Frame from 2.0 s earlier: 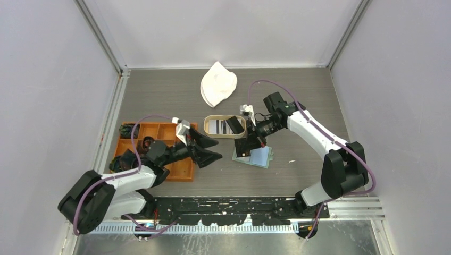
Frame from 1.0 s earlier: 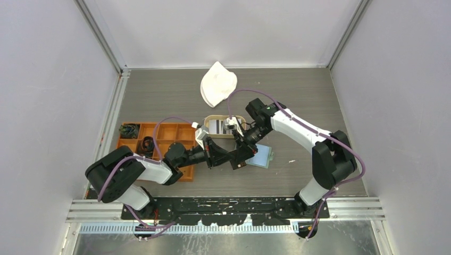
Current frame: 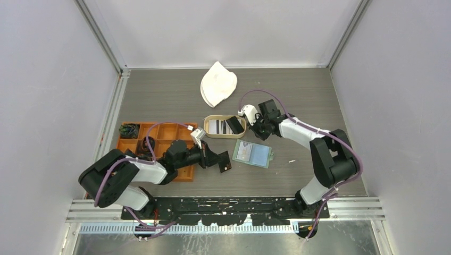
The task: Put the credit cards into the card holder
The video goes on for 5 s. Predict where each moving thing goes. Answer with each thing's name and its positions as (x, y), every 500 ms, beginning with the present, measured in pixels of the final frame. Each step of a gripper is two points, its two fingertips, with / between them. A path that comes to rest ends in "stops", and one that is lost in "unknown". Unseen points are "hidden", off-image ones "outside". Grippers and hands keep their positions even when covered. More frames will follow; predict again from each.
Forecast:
black credit card: (224, 161) (225, 161) (229, 166) (232, 164) (238, 162) (243, 162) (244, 163) (239, 165) stops
green and blue card holder: (253, 154) (251, 158) (251, 161) (251, 163) (251, 163) (251, 163) (251, 163) (245, 167) stops
robot's left gripper: (222, 158)/(223, 158) (223, 158)/(224, 158) (225, 163)/(225, 163) (228, 161)/(229, 161) (236, 155)/(236, 155) (240, 158)/(241, 158) (242, 157)/(243, 157) (237, 161)/(238, 161) stops
robot's right gripper: (257, 136)/(257, 135) (249, 145)/(249, 144) (242, 149)/(243, 148) (252, 149)/(252, 137) (264, 158)/(261, 147) (269, 160)/(266, 149) (270, 164)/(267, 154) (264, 165)/(261, 157) stops

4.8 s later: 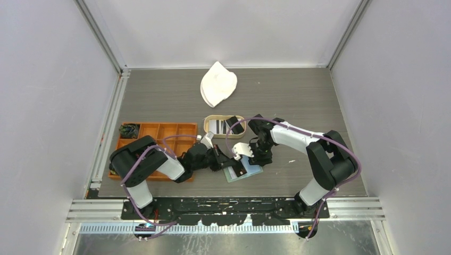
robot's right gripper: (261, 166)/(258, 158) (261, 166)/(258, 158) (261, 166)/(258, 158) (261, 166)/(258, 158) (261, 166)/(258, 158) (261, 167)/(258, 157) (259, 164)/(255, 151) (242, 169)/(241, 169) (234, 174)/(234, 174) (238, 170)/(238, 170) (247, 166)/(247, 166)

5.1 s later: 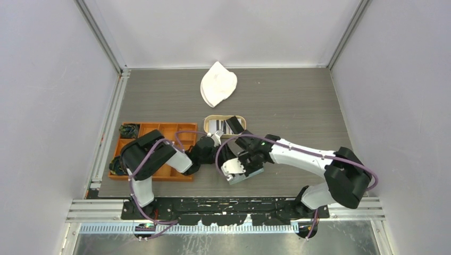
robot's left gripper: (240, 165)/(243, 163) (230, 156)/(233, 156) (204, 154)/(217, 159) (217, 157)/(225, 159) (233, 161)/(236, 161) (239, 161)/(241, 161) (239, 166)/(242, 166) stops
robot's right gripper: (249, 167)/(249, 167) (251, 155)/(251, 150) (252, 148)/(254, 147) (249, 153)/(251, 152) (250, 156)/(252, 155) stops

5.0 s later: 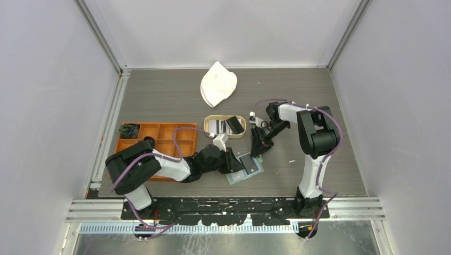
black credit card: (249, 164) (249, 164) (248, 164) (247, 164) (245, 164) (242, 165) (238, 167) (237, 168) stops
robot's left gripper: (240, 167)/(244, 167) (241, 167)/(244, 168) (242, 168)/(245, 168) (242, 168)/(245, 168) (242, 168)/(246, 168) (238, 167)/(242, 167) (232, 166)/(235, 166) (223, 162)/(226, 162) (232, 170)/(234, 170) (229, 169)/(232, 170) (217, 147)/(229, 152)
robot's right gripper: (251, 157)/(253, 157) (251, 158)/(254, 159) (249, 158)/(251, 159) (248, 156)/(249, 157) (246, 158)/(247, 159) (242, 160)/(244, 161) (238, 165)/(239, 166) (238, 166)/(239, 165) (239, 167)/(239, 167) (243, 144)/(245, 141) (230, 121)/(239, 112)

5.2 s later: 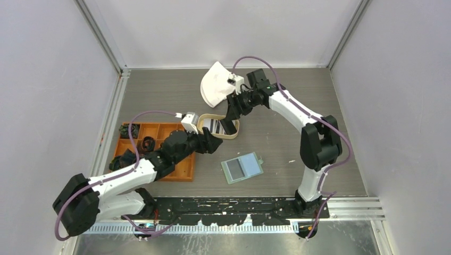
black credit card: (228, 125) (228, 125) (228, 125) (228, 125) (228, 125) (227, 125) (227, 125) (227, 124) (227, 121) (227, 116) (225, 114)
robot's left gripper: (211, 138)/(222, 140) (212, 129)/(219, 128) (214, 120)/(219, 119) (214, 123)/(219, 120) (216, 127)/(221, 124) (219, 126)/(223, 123) (220, 124)/(224, 122) (220, 124)/(224, 122) (221, 121)/(226, 119) (215, 112)/(223, 113) (218, 122)/(222, 120)
robot's right gripper: (226, 119)/(233, 115) (226, 121)/(233, 119) (227, 124)/(234, 121) (227, 125)/(233, 123) (228, 125)/(232, 124) (229, 124)/(230, 123) (226, 122)/(228, 121) (226, 123)/(227, 123) (228, 120)/(228, 120) (226, 113)/(226, 113) (225, 112)/(225, 112)

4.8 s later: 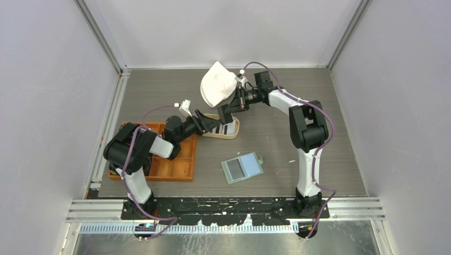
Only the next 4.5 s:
robot's left gripper: (216, 123)/(220, 121) (222, 121)/(225, 119) (225, 120)/(225, 120) (226, 123)/(226, 122) (226, 125)/(226, 125) (224, 124)/(227, 122) (225, 121)/(225, 121) (229, 125)/(229, 125) (226, 124)/(229, 123) (227, 122)/(227, 122)

